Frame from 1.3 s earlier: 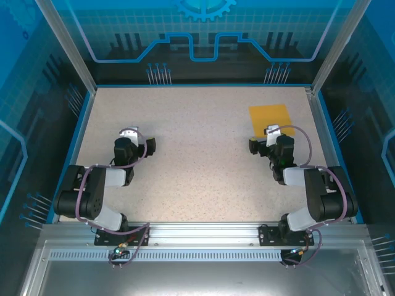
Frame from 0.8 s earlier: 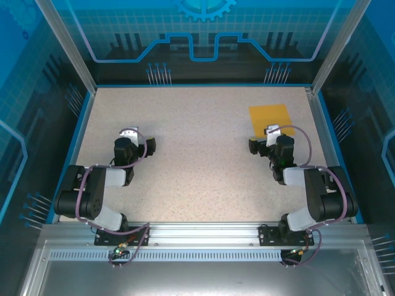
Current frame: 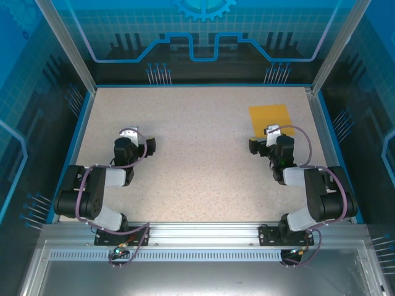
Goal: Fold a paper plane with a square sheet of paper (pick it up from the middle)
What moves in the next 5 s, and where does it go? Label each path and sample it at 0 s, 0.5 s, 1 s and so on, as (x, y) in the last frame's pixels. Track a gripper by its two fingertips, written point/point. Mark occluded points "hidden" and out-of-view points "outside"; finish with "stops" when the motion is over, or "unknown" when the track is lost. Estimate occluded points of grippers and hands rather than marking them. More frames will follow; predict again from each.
orange square sheet of paper: (271, 121) (271, 121) (271, 121) (271, 121) (271, 121) (266, 122) (248, 129) (243, 131) (235, 139) (222, 156) (215, 165)
robot's left gripper: (130, 139)/(150, 138) (130, 139)/(150, 138) (127, 133)/(147, 133) (121, 129)/(140, 122) (128, 140)/(144, 129) (131, 141)/(147, 132) (134, 142)/(150, 134) (138, 145)/(154, 136) (139, 143)/(154, 135) (143, 150)/(158, 143) (153, 154)/(167, 148)
robot's right gripper: (253, 139)/(273, 135) (253, 139)/(273, 135) (255, 136)/(276, 133) (252, 114)/(270, 119) (247, 117)/(262, 125) (242, 125)/(256, 134) (216, 139)/(233, 144) (224, 121)/(241, 126) (223, 141)/(239, 146) (201, 170)/(218, 172) (215, 156)/(231, 160)

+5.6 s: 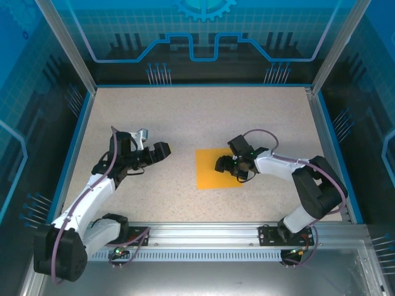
robot's right gripper: (219, 169)/(234, 174) (213, 159)/(234, 160) (209, 170)/(225, 169) (209, 171)/(224, 169) (203, 166)/(222, 163) (207, 166)/(229, 166) (207, 171)/(228, 170) (207, 171)/(226, 171) (209, 171)/(224, 171) (210, 171)/(230, 170) (210, 172)/(227, 171)

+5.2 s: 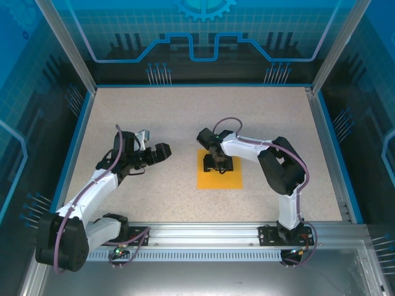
orange square sheet of paper: (220, 168) (220, 168) (219, 168) (218, 168) (213, 163) (207, 158) (205, 162) (207, 166) (210, 169) stops
robot's left gripper: (155, 157)/(170, 151) (155, 156)/(170, 150) (155, 156)/(170, 151) (155, 157)/(170, 151) (155, 157)/(170, 151) (155, 156)/(170, 151) (161, 155)/(175, 150) (167, 157)/(181, 153) (160, 153)/(175, 151) (161, 154)/(177, 148) (164, 156)/(179, 149)
robot's right gripper: (210, 171)/(225, 170) (212, 170)/(224, 170) (210, 167)/(229, 166) (211, 167)/(228, 167) (217, 167)/(223, 167) (206, 156)/(211, 157) (203, 159)/(208, 162) (209, 163)/(219, 166) (213, 167)/(224, 170) (215, 167)/(227, 171) (218, 166)/(227, 170)

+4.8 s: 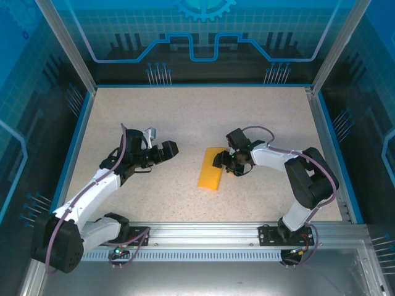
orange square sheet of paper: (212, 168) (212, 168) (208, 164) (203, 162) (205, 167) (210, 170) stops
robot's left gripper: (163, 155)/(178, 149) (165, 158)/(180, 150) (165, 157)/(180, 150) (165, 157)/(180, 150) (166, 157)/(180, 149) (170, 159)/(184, 152) (174, 160)/(189, 155) (176, 160)/(190, 154) (176, 160)/(190, 155) (177, 158)/(191, 153) (184, 158)/(190, 156)
robot's right gripper: (216, 166)/(227, 171) (215, 165)/(223, 168) (214, 164)/(218, 166) (203, 158)/(207, 159) (207, 166)/(216, 167) (215, 168)/(226, 170) stops

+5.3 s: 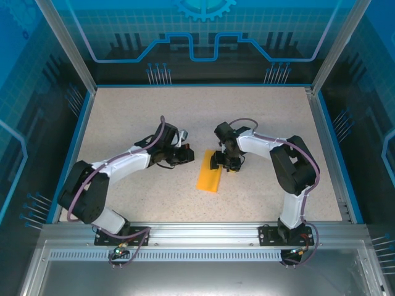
robot's left gripper: (194, 158)/(194, 158) (204, 164)/(204, 164) (205, 168)/(206, 168) stops
robot's right gripper: (215, 170)/(228, 171) (215, 170)/(228, 171) (215, 170)/(228, 171) (215, 170)/(228, 171) (222, 158)/(226, 159) (215, 168)/(215, 168) (220, 174)/(220, 174) (220, 175)/(220, 175) (218, 179)/(218, 179) (216, 178)/(216, 178) (217, 186)/(217, 186)

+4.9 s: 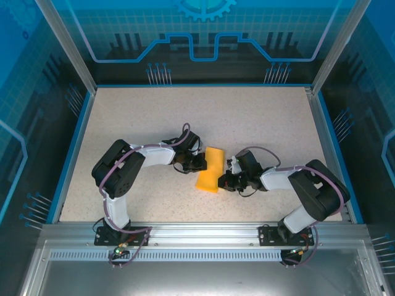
robot's right gripper: (217, 186)/(217, 186) (214, 186)/(214, 186) (216, 190)/(216, 190) (215, 192)/(215, 192) (218, 173)/(218, 173) (221, 174)/(221, 174) (219, 166)/(219, 166) (221, 168)/(221, 168) (221, 164)/(221, 164) (223, 156)/(223, 156) (224, 158)/(224, 158)

